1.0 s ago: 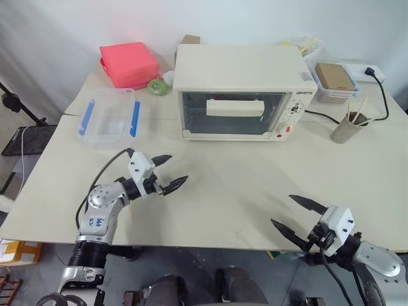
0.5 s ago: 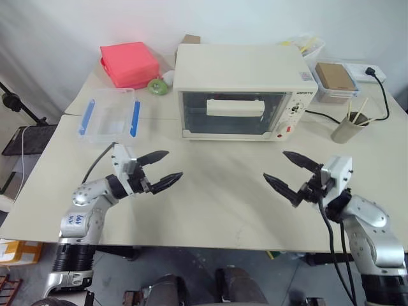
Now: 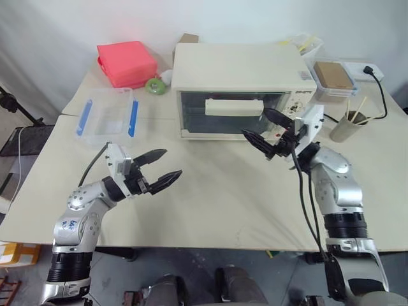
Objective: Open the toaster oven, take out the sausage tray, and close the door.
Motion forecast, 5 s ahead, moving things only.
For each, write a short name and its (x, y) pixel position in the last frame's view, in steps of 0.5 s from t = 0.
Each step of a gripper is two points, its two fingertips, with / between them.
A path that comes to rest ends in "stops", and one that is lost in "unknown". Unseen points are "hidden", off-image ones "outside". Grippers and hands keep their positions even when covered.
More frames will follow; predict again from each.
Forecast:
glass toaster oven door: (229, 115) (228, 126) (230, 132) (229, 142) (227, 157) (225, 158) (220, 159) (217, 158) (216, 158) (215, 157) (219, 156)
metal baking tray: hidden (225, 99) (227, 99) (226, 99) (228, 99) (225, 98) (218, 97) (214, 97) (214, 97) (215, 105) (219, 120)
short red sausage: hidden (211, 95) (213, 95) (212, 95) (214, 95) (211, 94) (203, 93) (199, 94) (199, 93) (204, 102) (216, 123)
long red sausage: hidden (240, 101) (242, 101) (241, 101) (243, 101) (240, 100) (233, 99) (229, 98) (229, 98) (230, 108) (237, 129)
left gripper: (167, 150)/(182, 171) (160, 150)/(177, 166) (166, 124)/(168, 126) (189, 124)/(190, 127) (193, 150)/(197, 154) (177, 148)/(191, 164) (163, 143)/(183, 159) (162, 132)/(184, 148) (170, 107)/(190, 124) (170, 102)/(188, 118) (167, 112)/(183, 126)
right gripper: (263, 110)/(241, 130) (257, 131)/(235, 157) (258, 143)/(238, 170) (267, 154)/(246, 179) (302, 166)/(278, 189) (258, 119)/(235, 146) (228, 100)/(213, 124) (217, 98)/(211, 114) (213, 100)/(210, 109) (212, 112)/(212, 117) (219, 134)/(220, 140)

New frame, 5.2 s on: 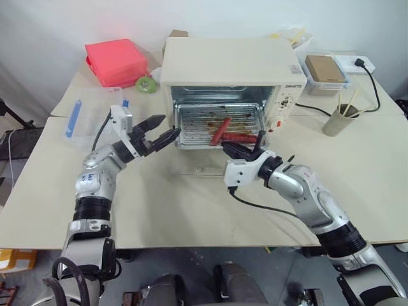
glass toaster oven door: (221, 156) (219, 156) (220, 156) (220, 156) (219, 156) (223, 154) (228, 152) (237, 120) (243, 115) (247, 116) (251, 117)
metal baking tray: (221, 126) (216, 141) (207, 144) (200, 146) (173, 159) (146, 163) (120, 166) (131, 164) (193, 175) (219, 182) (233, 187)
short red sausage: (221, 131) (216, 146) (209, 150) (204, 152) (174, 161) (152, 163) (129, 165) (138, 165) (186, 174) (213, 183) (233, 191)
long red sausage: (240, 138) (236, 151) (230, 153) (225, 154) (201, 158) (176, 157) (151, 156) (160, 157) (215, 180) (240, 192) (256, 198)
left gripper: (166, 115)/(181, 129) (170, 134)/(178, 140) (183, 146)/(181, 148) (178, 156)/(175, 159) (150, 171)/(147, 175) (131, 178)/(129, 182) (112, 185)/(112, 189) (122, 183)/(121, 187) (172, 185)/(170, 189) (197, 184)/(194, 187) (214, 182)/(210, 184)
right gripper: (221, 143)/(223, 149) (218, 158)/(220, 164) (212, 162)/(214, 167) (214, 163)/(215, 171) (242, 159)/(238, 178) (253, 163)/(250, 174) (263, 167)/(262, 170) (284, 145)/(282, 152) (295, 178)/(288, 207) (306, 192)/(295, 226) (316, 200)/(303, 233)

